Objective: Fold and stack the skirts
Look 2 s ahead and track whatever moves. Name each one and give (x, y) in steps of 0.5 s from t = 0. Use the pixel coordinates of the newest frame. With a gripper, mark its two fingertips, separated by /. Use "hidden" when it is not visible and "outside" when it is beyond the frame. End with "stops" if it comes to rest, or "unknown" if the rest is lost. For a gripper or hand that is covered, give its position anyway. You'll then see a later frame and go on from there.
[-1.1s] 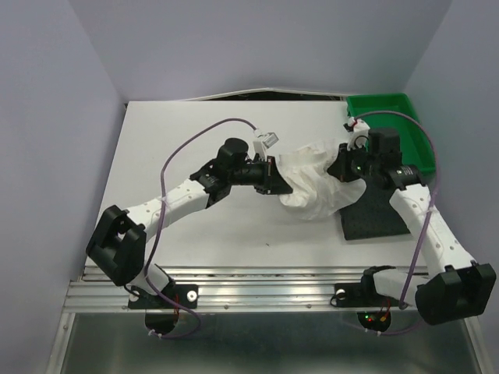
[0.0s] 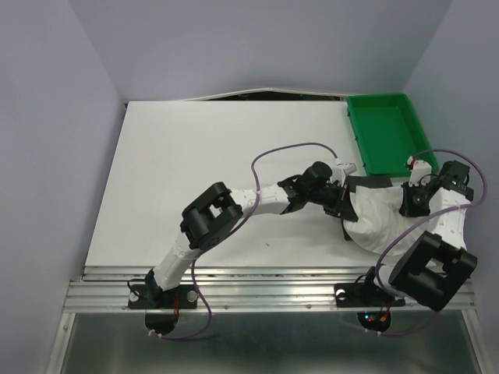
white skirt: (387, 219) (383, 217) (380, 215) stops
robot's left gripper: (358, 219)/(358, 219) (348, 218)/(359, 222) (309, 174)/(324, 182) (258, 161)/(276, 171) (182, 146)/(204, 153)
robot's right gripper: (402, 212)/(402, 212) (399, 209)/(403, 208) (400, 183)/(425, 182) (393, 172)/(414, 169) (306, 173)/(322, 167)

